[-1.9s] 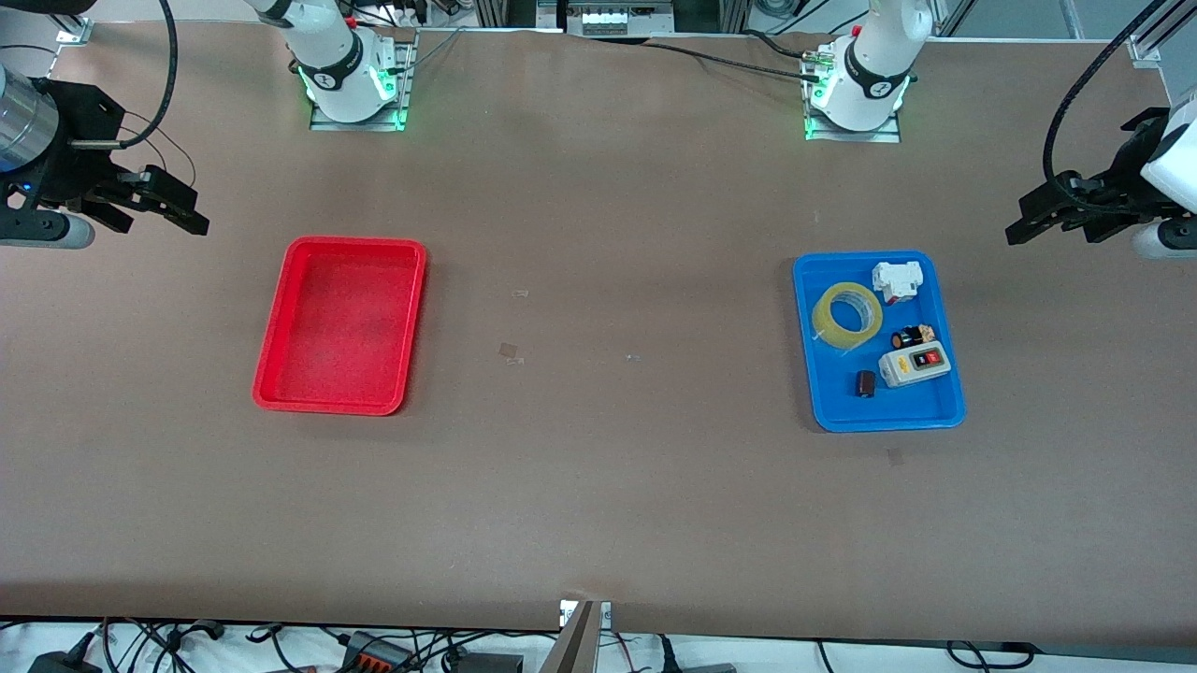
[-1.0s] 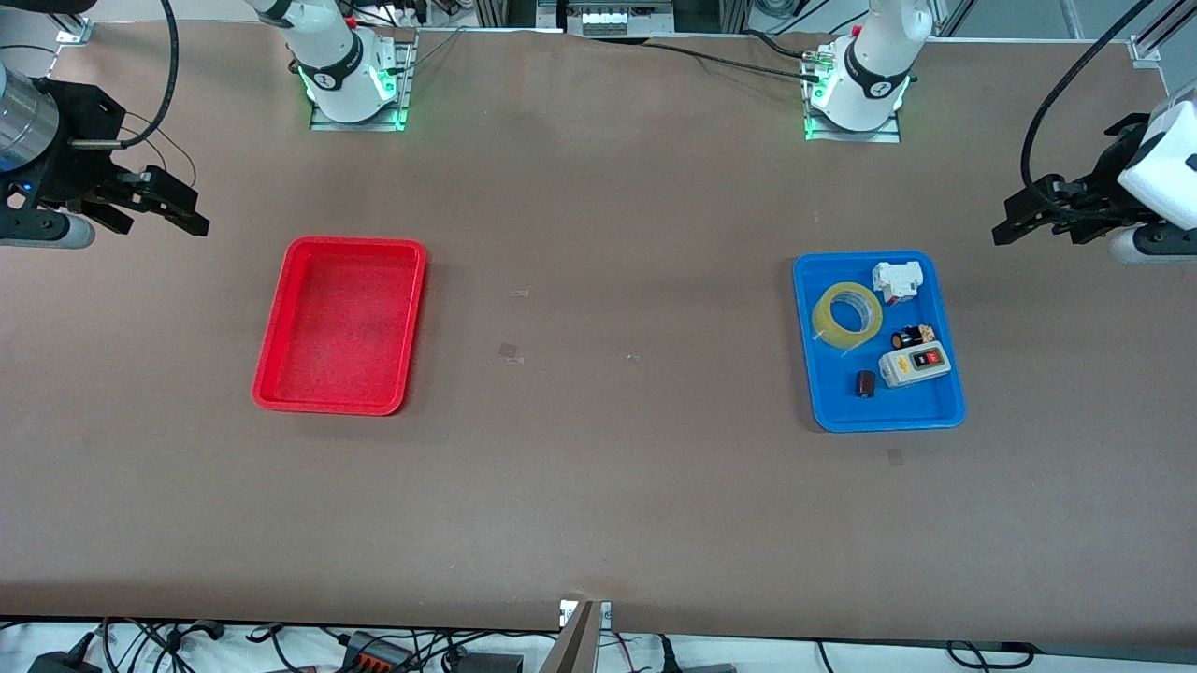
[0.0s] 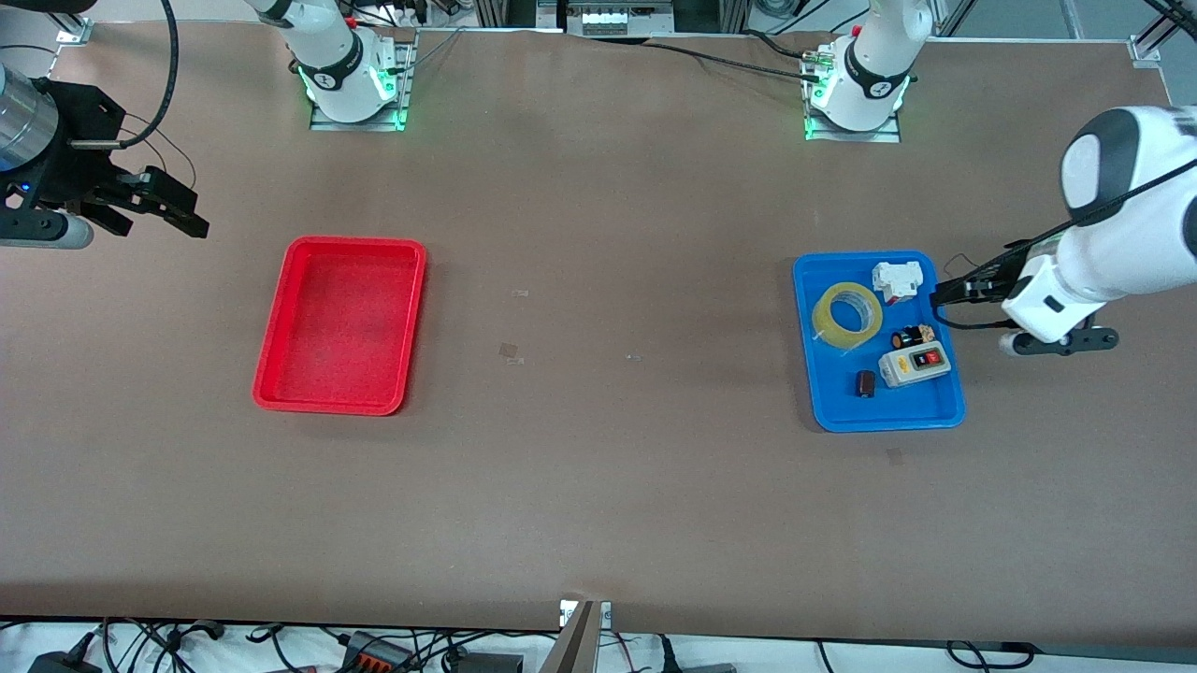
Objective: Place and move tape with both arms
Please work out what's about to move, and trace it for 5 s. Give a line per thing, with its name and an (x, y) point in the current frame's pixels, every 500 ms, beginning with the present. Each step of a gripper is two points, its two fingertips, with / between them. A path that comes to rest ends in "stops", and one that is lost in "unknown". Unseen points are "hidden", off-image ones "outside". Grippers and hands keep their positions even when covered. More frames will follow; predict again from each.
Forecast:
yellow tape roll: (847, 316) (847, 316) (847, 316) (847, 316) (847, 315) (845, 309) (841, 302) (807, 294) (763, 286) (662, 264) (599, 266)
robot's left gripper: (937, 300)/(995, 296) (884, 304)/(937, 303) (868, 296)/(919, 299) (858, 296)/(905, 304) (850, 299)/(896, 307) (847, 300)/(891, 308) (860, 304)/(872, 306) (874, 305)/(888, 306) (783, 284)/(796, 283) (678, 259)/(691, 257) (610, 260)/(623, 257)

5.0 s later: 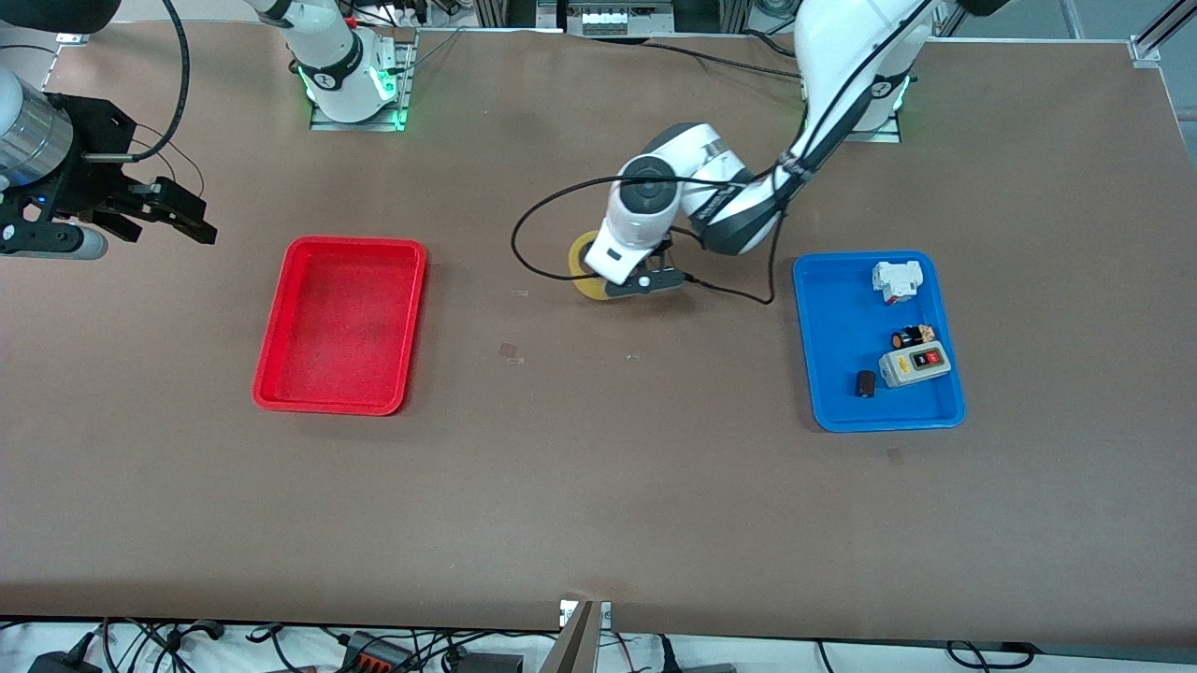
yellow tape roll: (600, 265) (586, 275) (572, 285) (567, 292) (567, 295) (567, 295) (567, 295) (568, 295) (568, 295) (566, 304) (496, 323)
robot's left gripper: (616, 259)/(628, 257) (585, 267)/(597, 265) (573, 279)/(597, 273) (585, 312)/(631, 294) (651, 322)/(701, 300) (740, 339)/(791, 309) (866, 331)/(926, 303) (1018, 274)/(1089, 257) (1028, 230)/(1102, 219) (988, 220)/(1062, 214) (988, 232)/(1061, 225)
robot's right gripper: (127, 227)/(200, 232) (148, 236)/(221, 237) (228, 253)/(298, 250) (305, 258)/(368, 253) (406, 268)/(463, 266) (485, 279)/(536, 278) (510, 284)/(558, 283) (516, 296)/(563, 295) (526, 298)/(562, 297) (540, 304)/(550, 304) (467, 325)/(478, 326)

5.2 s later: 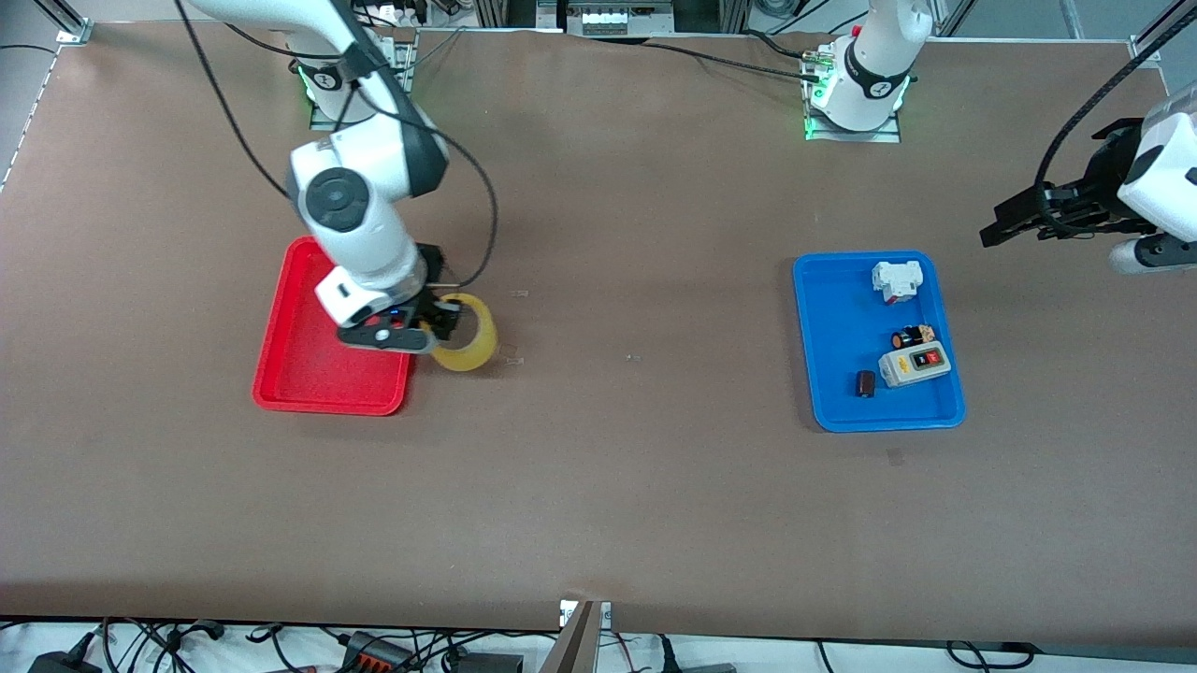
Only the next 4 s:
yellow tape roll: (462, 331) (362, 326) (353, 321) stops
robot's right gripper: (425, 330)/(437, 332) (321, 327)/(332, 327) (321, 313)/(332, 313) (314, 319)/(340, 320) (261, 323)/(314, 325) (158, 275)/(227, 280) (76, 198)/(157, 208) (65, 178)/(147, 189) (85, 187)/(162, 196)

